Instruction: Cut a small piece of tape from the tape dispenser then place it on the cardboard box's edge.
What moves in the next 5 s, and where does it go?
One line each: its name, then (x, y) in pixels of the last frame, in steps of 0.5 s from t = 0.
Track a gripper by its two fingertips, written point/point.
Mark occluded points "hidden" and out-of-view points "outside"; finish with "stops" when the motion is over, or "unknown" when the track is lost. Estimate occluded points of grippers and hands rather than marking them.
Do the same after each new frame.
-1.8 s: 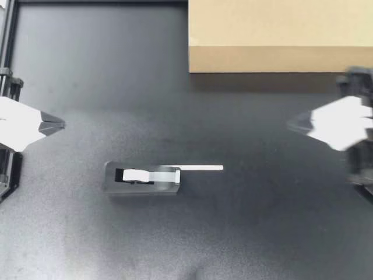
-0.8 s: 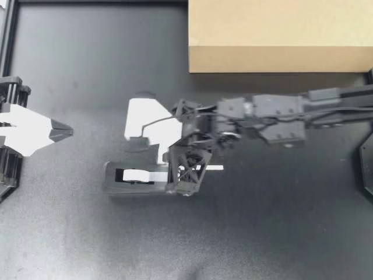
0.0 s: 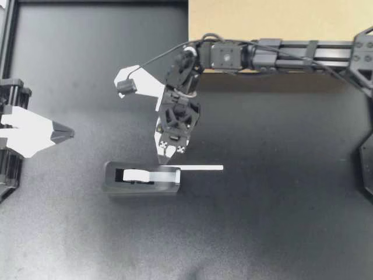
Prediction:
small piece of translucent tape: (164, 177) (164, 177) (164, 177) (164, 177) (164, 177) (164, 176) (175, 178) (182, 176) (190, 175) (195, 170) (196, 151)
robot's left gripper: (64, 132)/(64, 132) (65, 134)/(65, 134) (65, 134)/(65, 134) (65, 134)/(65, 134) (65, 134)/(65, 134) (65, 134)/(65, 134) (65, 134)/(65, 134) (65, 134)/(65, 134) (66, 135)/(66, 135) (78, 140)/(78, 140) (94, 140)/(94, 141)
robot's right gripper: (162, 160)/(162, 158) (161, 167)/(164, 156) (162, 180)/(164, 168) (162, 180)/(164, 170) (163, 177)/(164, 173) (160, 175)/(160, 174) (172, 177)/(172, 176) (185, 176)/(186, 175) (191, 174)/(192, 173) (197, 169)/(197, 168) (194, 147)/(194, 145)

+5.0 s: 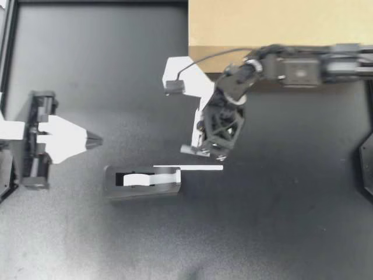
small piece of translucent tape: (196, 151) (186, 141) (166, 133) (156, 133) (153, 133) (152, 131) (151, 128) (158, 102) (175, 57) (185, 43) (189, 40)
robot's left gripper: (94, 140)/(94, 141) (118, 127)/(117, 154) (129, 124)/(129, 151) (133, 123)/(133, 150) (135, 126)/(135, 145) (136, 130)/(136, 131) (136, 129)/(136, 130) (141, 117)/(141, 117) (162, 58)/(162, 58) (178, 45)/(178, 45) (178, 43)/(178, 43)
robot's right gripper: (194, 147)/(194, 145) (187, 138)/(187, 136) (167, 132)/(167, 130) (156, 132)/(156, 130) (154, 133)/(154, 131) (154, 133)/(154, 131) (154, 144)/(154, 120) (171, 111)/(173, 89) (204, 73)/(207, 61) (211, 39)/(211, 38) (201, 42)/(201, 41)

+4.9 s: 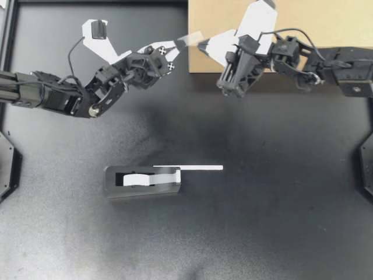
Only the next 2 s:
robot's right gripper: (203, 43)/(203, 43) (197, 37)/(197, 36) (194, 32)/(194, 31) (193, 29)/(193, 29) unknown

